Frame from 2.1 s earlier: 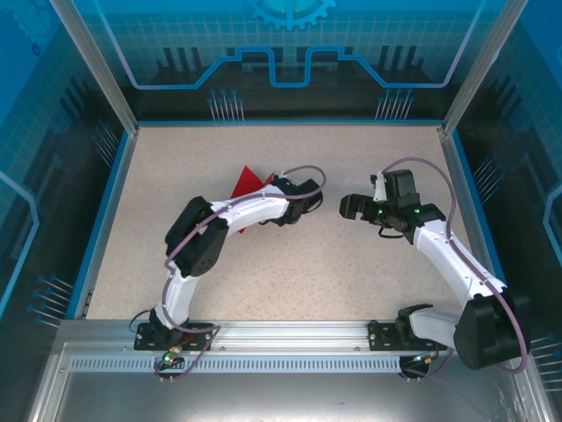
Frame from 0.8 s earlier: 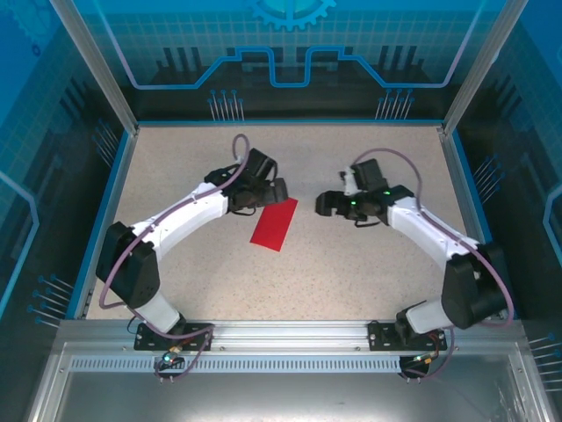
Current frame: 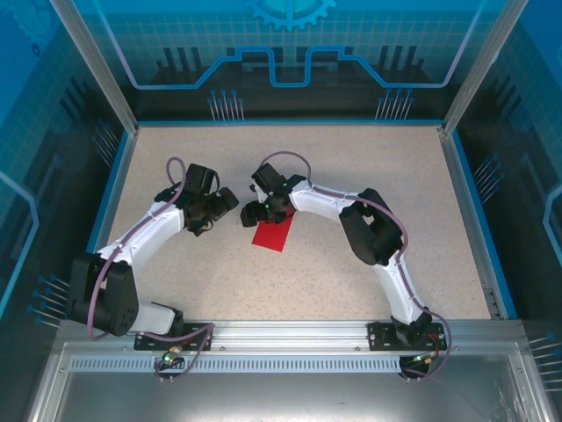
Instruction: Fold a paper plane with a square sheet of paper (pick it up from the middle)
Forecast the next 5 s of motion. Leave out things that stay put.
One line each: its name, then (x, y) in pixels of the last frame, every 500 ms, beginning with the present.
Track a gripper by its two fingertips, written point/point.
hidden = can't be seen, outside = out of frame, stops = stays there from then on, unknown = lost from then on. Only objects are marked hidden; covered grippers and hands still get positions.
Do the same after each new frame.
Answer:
red sheet of paper: (276, 223) (297, 236) (298, 237) (298, 237) (298, 237) (298, 237) (298, 237) (297, 237) stops
robot's left gripper: (206, 223)/(231, 204) (214, 222)/(237, 203) (267, 224)/(282, 216) (292, 231)/(296, 228) (287, 234)/(290, 232) (286, 234)/(289, 232) (286, 234)/(289, 233) (286, 234)/(289, 233) (287, 234)/(289, 233) (286, 229)/(289, 228) (285, 224)/(288, 223)
robot's right gripper: (247, 223)/(265, 221) (270, 249)/(286, 239) (304, 223)/(326, 226) (311, 239)/(330, 247) (309, 253)/(326, 258) (309, 257)/(320, 261) (305, 259)/(316, 262) (304, 254)/(312, 257) (308, 251)/(309, 251) (299, 244)/(299, 244) (295, 245)/(296, 245)

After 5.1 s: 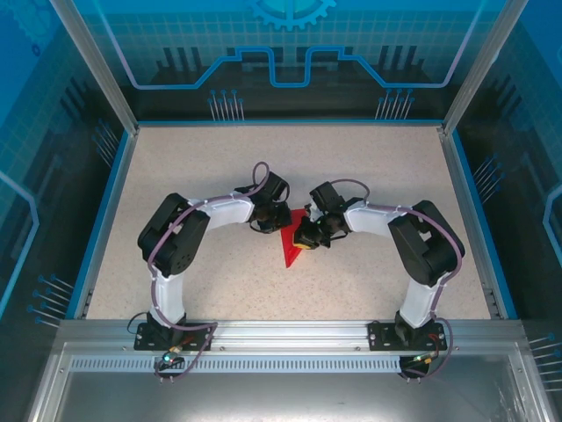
robot's left gripper: (285, 225)/(287, 224) (285, 225)/(286, 225) (285, 225)/(286, 225) (285, 225)/(286, 225) (285, 225)/(286, 225) (262, 214)/(265, 212) (270, 225)/(271, 224) (285, 240)/(285, 240) (283, 244)/(284, 244) stops

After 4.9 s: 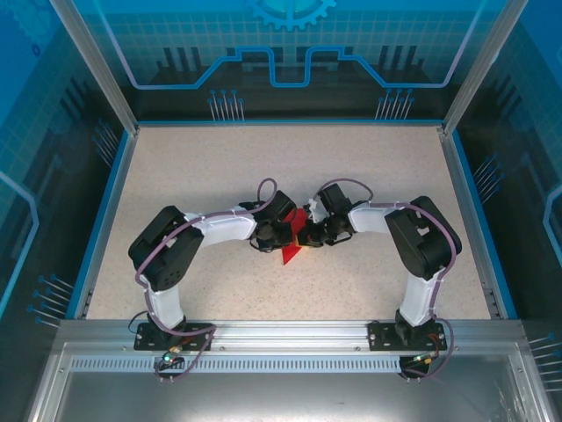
robot's left gripper: (283, 244)/(283, 244) (282, 245)/(282, 245) (282, 244)/(282, 244) (282, 244)/(282, 244) (280, 242)/(280, 242) (279, 241)/(279, 241) (285, 241)/(285, 241) (290, 245)/(290, 245) (288, 249)/(288, 249) (283, 250)/(283, 250) (275, 256)/(275, 256)
robot's right gripper: (298, 244)/(298, 244) (315, 233)/(315, 233) (302, 227)/(302, 227) (308, 229)/(308, 229) (299, 231)/(299, 231) (297, 240)/(297, 240) stops

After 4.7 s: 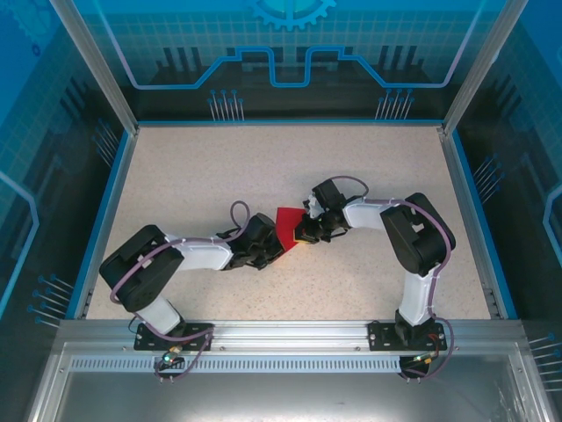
robot's left gripper: (280, 252)/(280, 252) (274, 257)/(274, 257) (276, 248)/(276, 248) (287, 248)/(287, 248) (282, 251)/(282, 251) (266, 257)/(266, 257) (272, 239)/(272, 239) (281, 253)/(281, 253) (280, 255)/(280, 255) (280, 256)/(280, 256) (286, 248)/(286, 248)
robot's right gripper: (297, 242)/(297, 242) (297, 242)/(297, 242) (299, 244)/(299, 244) (299, 244)/(299, 244) (300, 244)/(300, 244) (300, 245)/(300, 245) (299, 242)/(299, 242) (301, 242)/(301, 242) (290, 248)/(290, 248) (301, 242)/(301, 242) (319, 220)/(323, 222)

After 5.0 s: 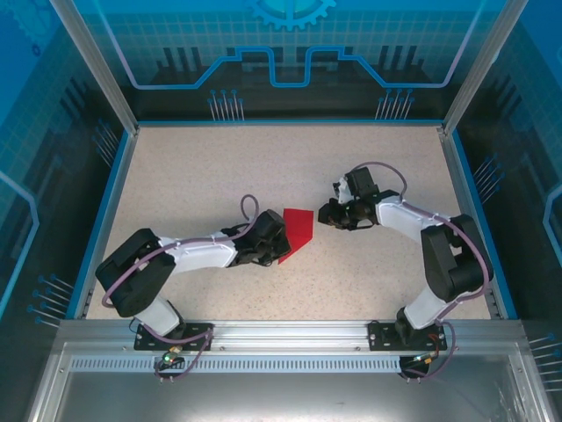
red sheet of paper: (295, 231) (295, 231) (295, 231) (296, 230) (302, 225) (309, 220) (314, 214) (315, 219) (315, 228) stops
robot's left gripper: (285, 248)/(286, 248) (290, 236)/(290, 236) (283, 241)/(283, 241) (283, 242)/(283, 241) (283, 242)/(283, 242) (268, 232)/(282, 228) (260, 218)/(285, 215) (275, 223)/(301, 229) (294, 230)/(311, 244) (299, 234)/(310, 247) (302, 234)/(310, 245)
robot's right gripper: (319, 220)/(323, 222) (313, 232)/(321, 237) (309, 235)/(318, 241) (305, 233)/(312, 238) (300, 237)/(305, 241) (304, 234)/(304, 234) (317, 214)/(317, 214) (315, 225)/(315, 225) (317, 232)/(317, 232) stops

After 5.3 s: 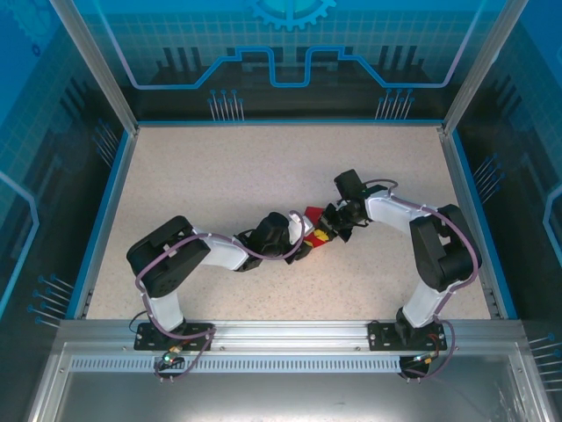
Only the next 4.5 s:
robot's right gripper: (317, 235)/(318, 236) (312, 224)/(324, 236) (316, 221)/(328, 230) (315, 228)/(324, 234) (313, 232)/(322, 237) stops

